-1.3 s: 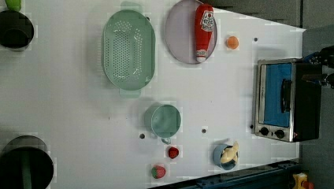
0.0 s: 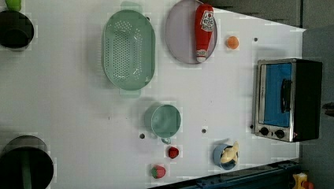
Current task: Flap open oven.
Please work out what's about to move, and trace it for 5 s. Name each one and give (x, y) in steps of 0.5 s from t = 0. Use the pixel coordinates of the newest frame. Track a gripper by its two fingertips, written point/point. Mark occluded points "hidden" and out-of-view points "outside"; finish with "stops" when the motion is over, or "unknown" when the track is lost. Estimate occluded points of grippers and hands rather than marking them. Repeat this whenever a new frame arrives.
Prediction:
blue oven door with black handle: (277, 95) (277, 95) (277, 95) (277, 95) (277, 95) (277, 95) (275, 95) (268, 95) (253, 94) (249, 94) (249, 94)
robot gripper: (325, 113)/(322, 107) outside (325, 107)/(325, 104) (303, 101)/(303, 98) (292, 99)/(292, 96) (286, 98)/(286, 96) (282, 99)/(282, 96) (261, 97)/(261, 94) (242, 97)/(242, 94) (238, 98)/(238, 95) (237, 88)/(238, 85)

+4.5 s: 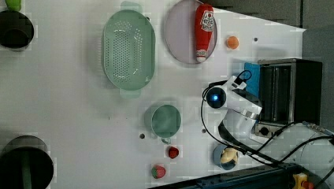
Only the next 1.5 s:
robot gripper: (239, 98)/(239, 96) (237, 88)/(238, 85) (241, 79)/(242, 75) (302, 78)/(303, 75)

